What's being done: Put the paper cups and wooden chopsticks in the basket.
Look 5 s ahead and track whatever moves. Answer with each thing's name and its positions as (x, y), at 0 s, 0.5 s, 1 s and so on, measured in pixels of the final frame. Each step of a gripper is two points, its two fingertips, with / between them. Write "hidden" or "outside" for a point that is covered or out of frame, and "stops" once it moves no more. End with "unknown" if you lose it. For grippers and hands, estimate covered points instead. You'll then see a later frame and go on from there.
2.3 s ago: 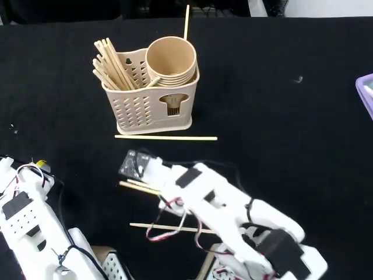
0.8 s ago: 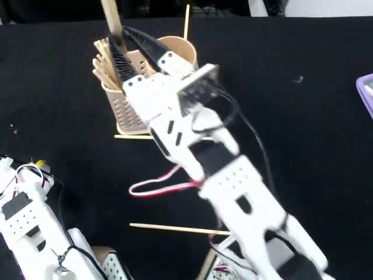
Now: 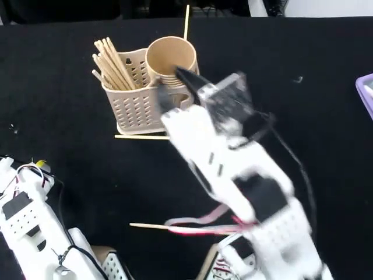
wooden chopstick: (166, 138) (166, 138) (166, 138) (166, 138) (166, 138) (166, 138) (170, 149) (178, 174) (186, 197) stops
right gripper: (158, 78)/(175, 68) (216, 143)/(237, 139) (215, 146)/(234, 144) (212, 143)/(228, 139) (210, 145)/(221, 135) (209, 143)/(213, 137) (211, 156)/(213, 151) (219, 182)/(220, 176) (215, 206)/(214, 195) (190, 222)/(189, 205) (180, 231)/(178, 220)

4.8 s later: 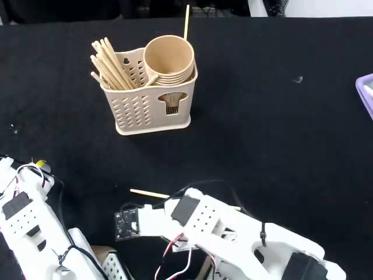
wooden chopstick: (185, 199) (185, 199) hidden hidden hidden (167, 176) (142, 106) (124, 38) (123, 51) (125, 69) (125, 69)
wooden chopstick: hidden hidden hidden hidden hidden (163, 178) (137, 107) (121, 38) (119, 52) (121, 71) (121, 71)
left gripper: (36, 197)/(42, 190) (36, 197)/(42, 190) (36, 197)/(42, 190) (36, 197)/(42, 190) (36, 197)/(42, 190) (36, 197)/(42, 190) (36, 197)/(42, 190) (36, 197)/(42, 190) (36, 197)/(42, 190) (39, 191)/(47, 185) (51, 187)/(59, 184)
right gripper: (180, 233)/(178, 219) (180, 229)/(178, 222) (176, 213)/(176, 202) (173, 207)/(174, 196) (170, 204)/(171, 194) (162, 180)/(164, 174) (138, 110)/(144, 103) (114, 35)/(125, 29) (121, 27)/(140, 17) (166, 52)/(187, 40) (225, 116)/(230, 113)

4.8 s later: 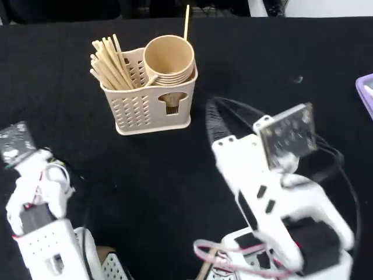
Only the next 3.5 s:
left gripper: (44, 182)/(54, 178) (61, 195)/(66, 194) (71, 199)/(77, 198) stops
right gripper: (209, 101)/(215, 97) (248, 136)/(253, 135) (237, 149)/(242, 147) (237, 184)/(242, 184) stops

